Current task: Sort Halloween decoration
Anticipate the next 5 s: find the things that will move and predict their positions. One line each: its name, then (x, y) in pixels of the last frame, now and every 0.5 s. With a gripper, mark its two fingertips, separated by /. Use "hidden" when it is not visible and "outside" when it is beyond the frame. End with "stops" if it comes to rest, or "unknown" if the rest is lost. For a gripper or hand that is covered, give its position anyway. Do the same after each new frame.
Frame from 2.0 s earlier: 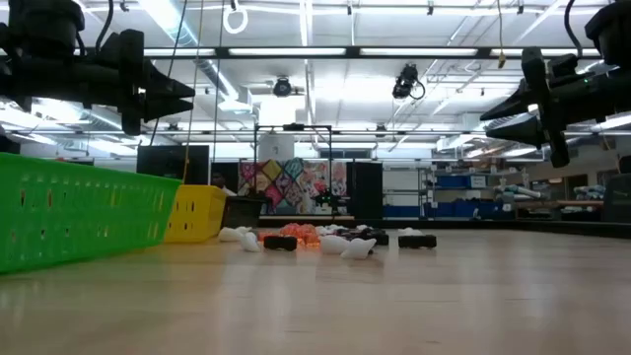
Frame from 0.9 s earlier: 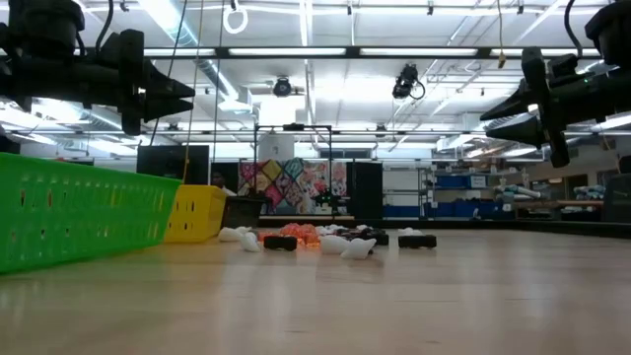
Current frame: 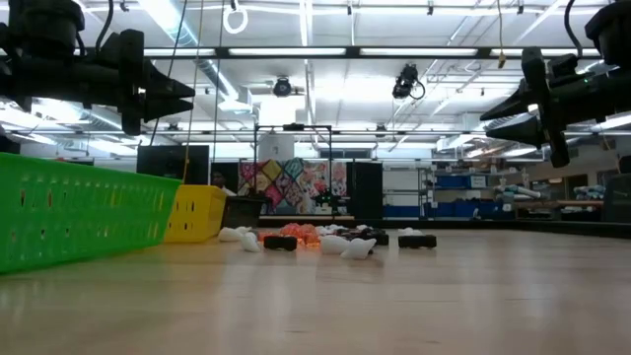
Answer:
robot's left gripper: (191, 103)/(194, 94) (191, 103)/(194, 94) (191, 103)/(194, 94) (191, 103)/(194, 94) (191, 103)/(194, 94) (191, 103)/(194, 94) (191, 103)/(194, 94) (191, 103)/(194, 93) (191, 104)/(193, 93) (203, 72)/(205, 63) (220, 105)/(221, 96)
robot's right gripper: (479, 121)/(485, 135) (479, 121)/(485, 135) (479, 121)/(485, 135) (479, 121)/(485, 135) (479, 121)/(485, 135) (479, 121)/(485, 135) (479, 120)/(485, 135) (478, 108)/(483, 123) (479, 100)/(484, 114) (457, 68)/(460, 83) (380, 87)/(386, 97)

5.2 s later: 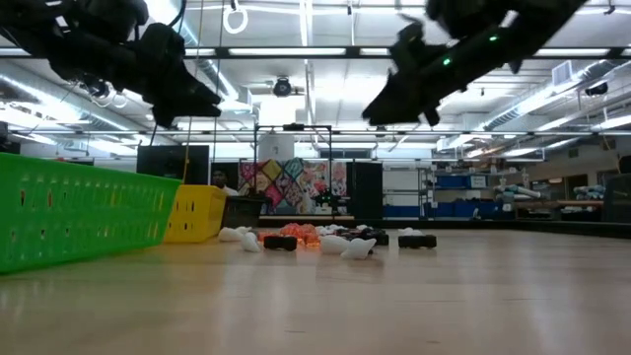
orange translucent pumpkin: (292, 232) (292, 232) (292, 232) (292, 232) (292, 232) (293, 231) (274, 211) hidden hidden (188, 167) hidden
robot's left gripper: (218, 111)/(219, 103) (218, 110)/(218, 103) (218, 110)/(218, 103) (218, 110)/(218, 103) (218, 111)/(218, 104) (217, 113)/(218, 106) (213, 120)/(214, 113) (207, 118)/(209, 112) (210, 103)/(211, 97) (206, 99)/(207, 92) (206, 98)/(207, 90)
robot's right gripper: (359, 121)/(366, 127) (311, 172)/(321, 175) (280, 207)/(290, 206) (280, 231)/(289, 226) (282, 243)/(289, 239) (290, 243)/(294, 240) (276, 218)/(280, 217) (224, 171)/(229, 173) (178, 134)/(185, 139) (180, 139)/(189, 146) (246, 127)/(253, 131)

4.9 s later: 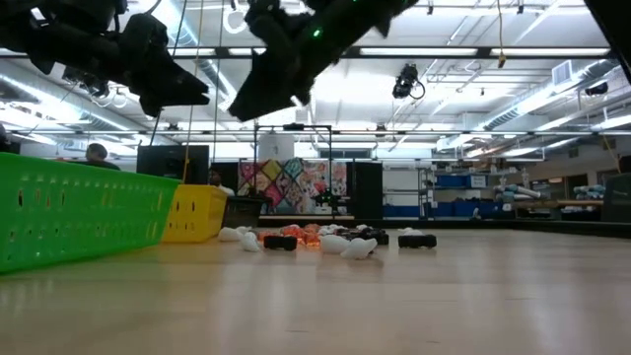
robot's right gripper: (233, 114)/(241, 119) (273, 195)/(281, 196) (278, 232)/(286, 230) (282, 243)/(288, 240) (274, 228)/(277, 225) (199, 143)/(206, 146) (171, 173)/(181, 177) (216, 145)/(228, 147) (270, 205)/(280, 203) (279, 236)/(290, 234) (286, 242)/(292, 240)

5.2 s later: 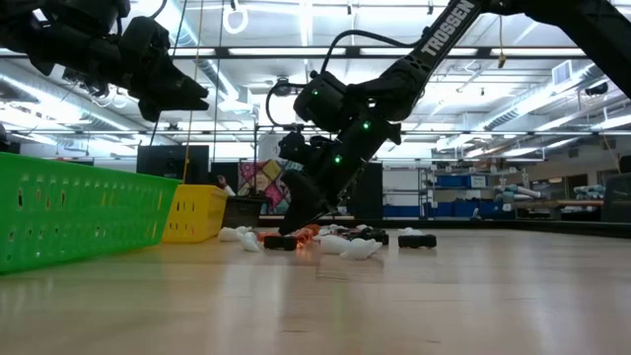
white ghost figurine: (287, 231) (267, 213) hidden hidden hidden hidden hidden hidden hidden hidden hidden
robot's left gripper: (206, 104)/(206, 96) (205, 105)/(206, 97) (206, 103)/(207, 95) (206, 103)/(207, 94) (205, 107)/(205, 98) (200, 117)/(200, 109) (200, 116)/(200, 108) (203, 109)/(204, 100) stops
robot's right gripper: (286, 241)/(290, 240) (266, 215)/(269, 214) (226, 168)/(231, 168) (204, 177)/(210, 177) (216, 170)/(228, 171) (257, 161)/(267, 158) (301, 177)/(310, 173) (325, 202)/(335, 202) (324, 223)/(335, 222) (333, 235)/(342, 233) (331, 232)/(334, 232)

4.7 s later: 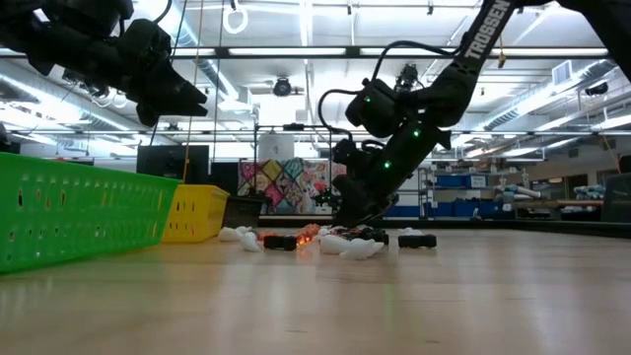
orange translucent pumpkin: (312, 232) (312, 232) (312, 232) (312, 232) (312, 232) (312, 232) (311, 232) (304, 227) (278, 205) hidden hidden
robot's right gripper: (333, 235)/(340, 233) (323, 226)/(325, 226) (267, 160)/(269, 160) (219, 169)/(221, 170) (233, 149)/(241, 151) (291, 200)/(296, 199) (300, 226)/(305, 221) (307, 239)/(310, 235) (281, 211)/(284, 209) (201, 127)/(206, 131) (202, 150)/(211, 155)

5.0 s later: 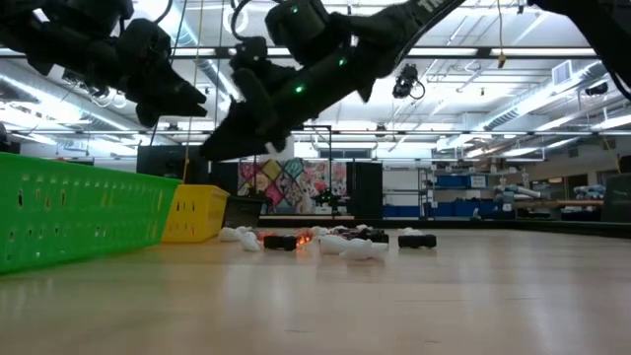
robot's left gripper: (204, 111)/(204, 102) (203, 112)/(204, 103) (204, 111)/(204, 102) (204, 111)/(204, 102) (206, 102)/(207, 93) (214, 73)/(213, 62) (213, 62)/(210, 51) (202, 76)/(200, 67) (201, 79)/(199, 70) (203, 75)/(201, 66) (203, 74)/(202, 65)
robot's right gripper: (202, 150)/(211, 155) (257, 208)/(262, 208) (267, 232)/(272, 229) (263, 228)/(268, 225) (263, 245)/(269, 243) (266, 241)/(270, 239) (244, 203)/(248, 203) (234, 167)/(237, 167) (252, 215)/(259, 215) (270, 231)/(275, 229) (268, 246)/(272, 244)

